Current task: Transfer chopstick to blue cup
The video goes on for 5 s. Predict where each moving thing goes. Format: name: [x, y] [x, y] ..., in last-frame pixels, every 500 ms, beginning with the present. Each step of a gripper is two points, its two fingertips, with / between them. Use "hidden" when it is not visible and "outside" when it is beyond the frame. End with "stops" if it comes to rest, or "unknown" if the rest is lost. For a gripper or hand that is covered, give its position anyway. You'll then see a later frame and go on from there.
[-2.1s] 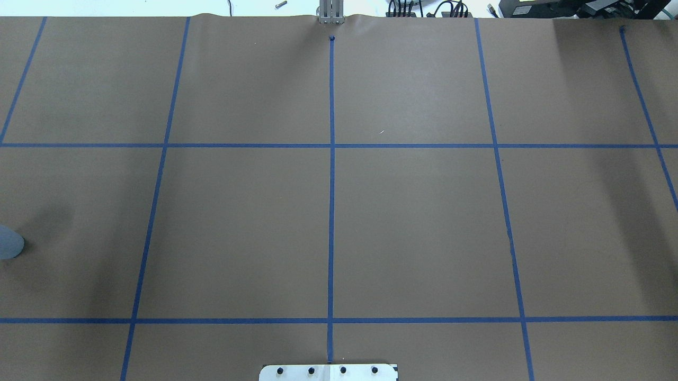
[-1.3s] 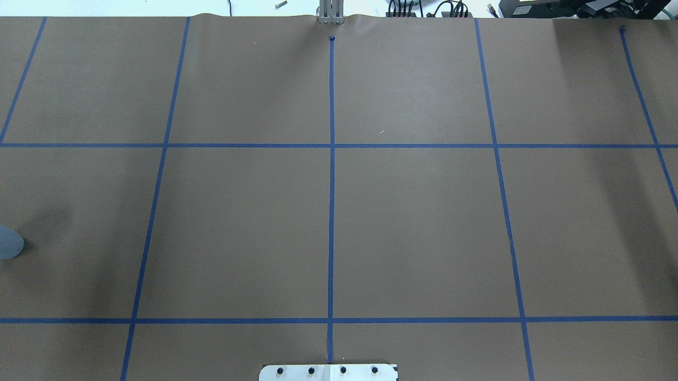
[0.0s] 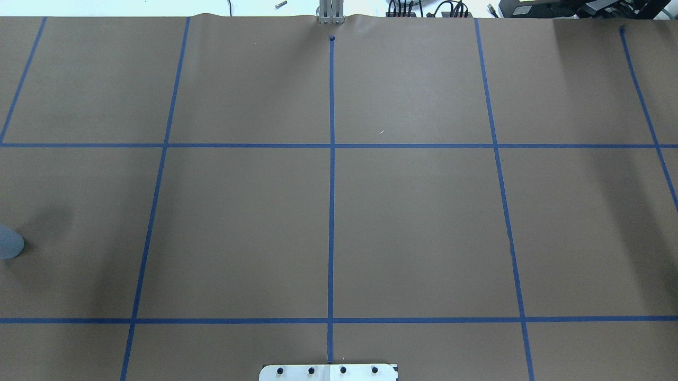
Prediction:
blue cup: [4, 241] [4, 241] [4, 241] [4, 241] [4, 241] [4, 241] [4, 241] [4, 241] [4, 241] [18, 215] [50, 165]
robot's left gripper: outside outside outside outside outside outside outside outside outside outside [44, 144]/[46, 144]

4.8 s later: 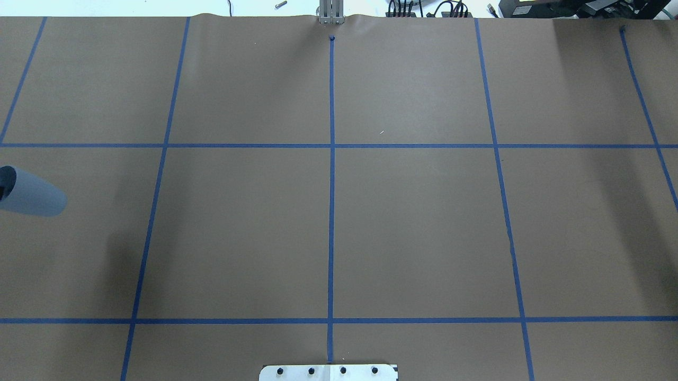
blue cup: [29, 193] [80, 145] [174, 148] [268, 150] [327, 152] [326, 156] [326, 159] stops
robot's left gripper: [1, 193]/[2, 193] [113, 106]/[115, 106] [254, 130]/[256, 129] [302, 144]/[304, 143] [308, 156]/[310, 155] [307, 163]/[313, 161] [291, 151]/[322, 142] [269, 130]/[311, 118] [265, 127]/[307, 115] [263, 127]/[306, 116] [260, 129]/[302, 117]

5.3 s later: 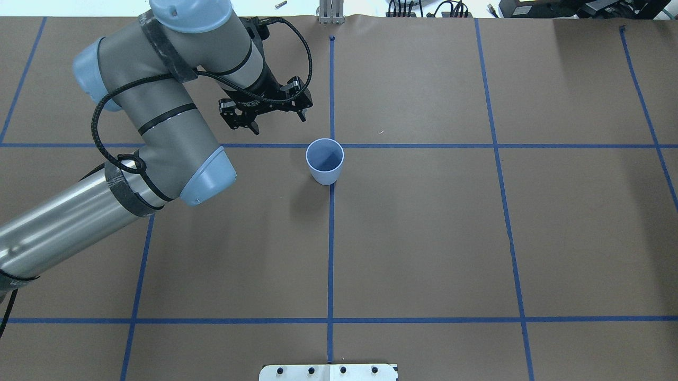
robot's left gripper: [259, 129]/[301, 118] [258, 130]/[300, 118] [255, 131]/[297, 119] [255, 130]/[297, 118] [248, 135]/[290, 123] stops

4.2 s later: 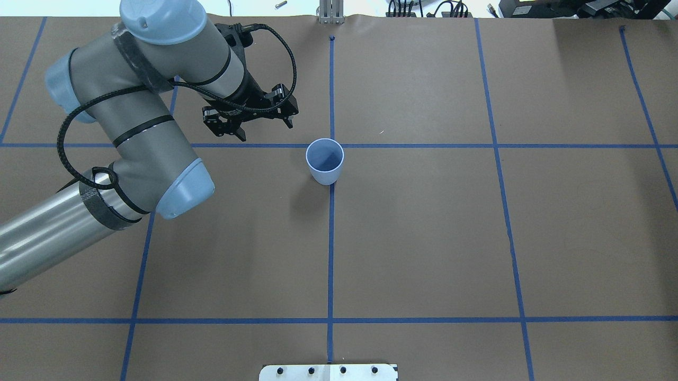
pink chopstick: hidden hidden hidden hidden hidden hidden [587, 25] [473, 48] [381, 100] [333, 138] [311, 159]
robot's left gripper: [246, 136]/[289, 124] [247, 136]/[289, 124] [245, 136]/[287, 125] [243, 137]/[286, 125] [234, 133]/[276, 122] [180, 106]/[222, 99] [122, 87]/[163, 83] [68, 82]/[108, 80] [54, 80]/[93, 79] stops
robot's right gripper: outside outside outside outside outside outside [625, 16]/[629, 19] [463, 46]/[468, 50] [367, 112]/[371, 116] [319, 151]/[324, 154] [302, 163]/[307, 166]

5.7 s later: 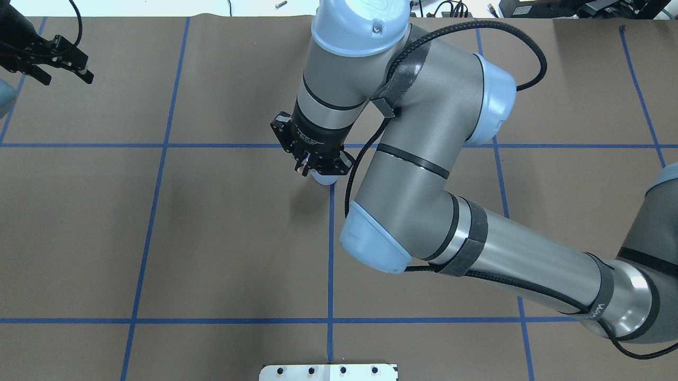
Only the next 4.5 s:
robot's left gripper: [51, 81]/[90, 80] [49, 79]/[88, 78] [49, 78]/[89, 76] [48, 74]/[87, 73] outside/[23, 59] outside outside outside outside outside
robot's right gripper: [302, 169]/[306, 172] [303, 171]/[307, 173] [299, 146]/[330, 168] [352, 94]/[391, 126] [494, 77]/[538, 97] [648, 108]/outside outside outside outside outside

